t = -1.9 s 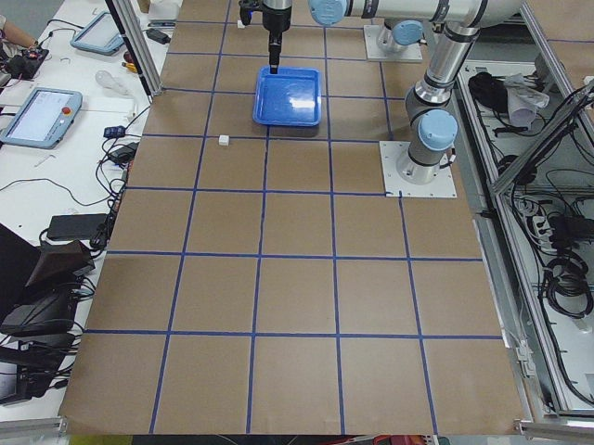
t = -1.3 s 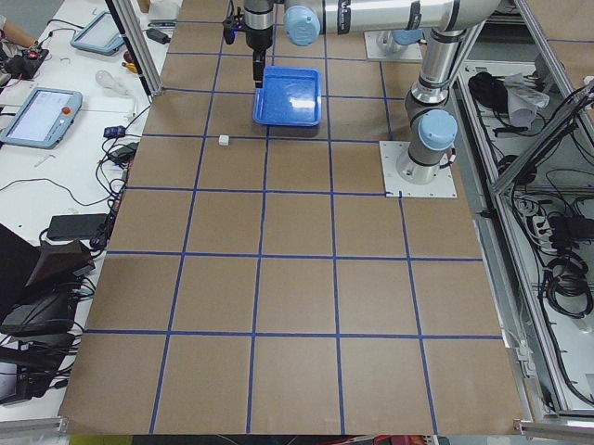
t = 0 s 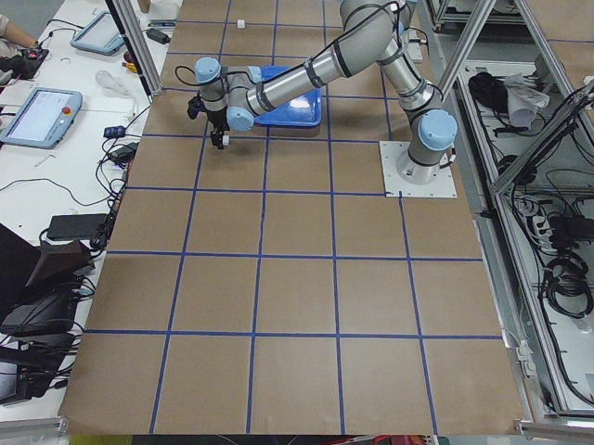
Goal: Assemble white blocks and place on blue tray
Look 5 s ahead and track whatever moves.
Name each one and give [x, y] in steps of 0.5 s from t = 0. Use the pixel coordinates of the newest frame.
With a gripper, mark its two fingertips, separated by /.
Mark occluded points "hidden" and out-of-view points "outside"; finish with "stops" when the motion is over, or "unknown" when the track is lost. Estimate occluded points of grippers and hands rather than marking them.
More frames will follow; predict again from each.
white block: [224, 140] [224, 140] [224, 140] hidden hidden hidden hidden hidden hidden hidden [289, 99]
right gripper: [220, 149]/[221, 140] [221, 148]/[222, 140] [223, 147]/[224, 141] [241, 130]/[241, 124] [258, 113]/[259, 107] [275, 99]/[275, 93] [280, 100]/[280, 95] [286, 102]/[286, 97] [286, 103]/[286, 97] [282, 103]/[282, 95] [279, 104]/[279, 96]

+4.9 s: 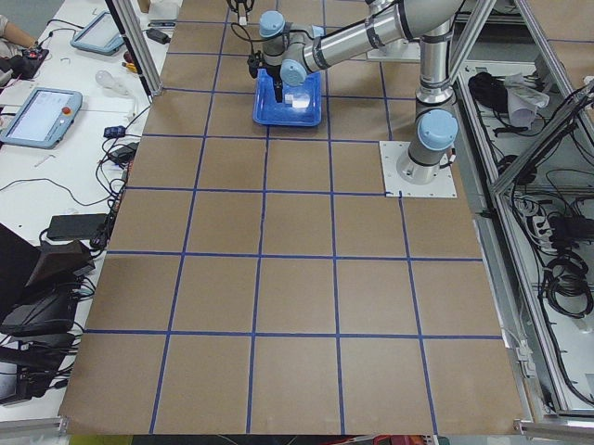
white block: [242, 20] [250, 18] [258, 16] hidden hidden hidden hidden hidden hidden hidden hidden
left gripper: [239, 19]/[247, 19] [246, 17]/[255, 17] [253, 15]/[264, 15] [266, 31]/[276, 31] [278, 47]/[288, 47] [284, 59]/[294, 59] [282, 66]/[292, 66] [281, 70]/[291, 70] [281, 74]/[291, 74] stops

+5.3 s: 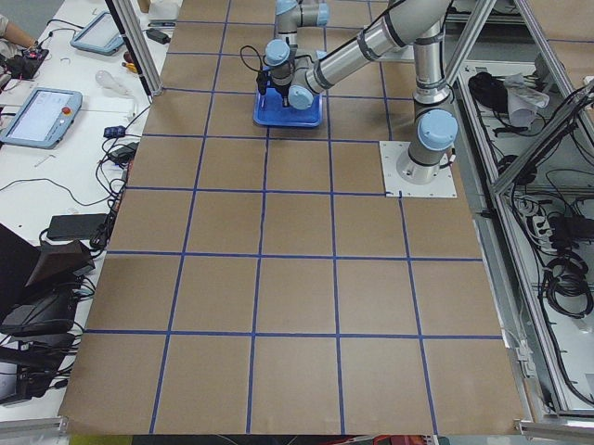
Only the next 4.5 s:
right gripper: [286, 107]/[286, 99] [286, 107]/[286, 99] [286, 106]/[286, 99] [286, 105]/[286, 98] [286, 105]/[286, 97] [277, 95]/[278, 88] [269, 86]/[270, 79] [263, 77]/[264, 70] [272, 73]/[273, 66] [278, 70]/[278, 63]
left gripper: [284, 77]/[294, 77] [284, 78]/[294, 78] [282, 73]/[295, 73] [280, 67]/[295, 67] [278, 61]/[296, 61] outside outside outside outside outside

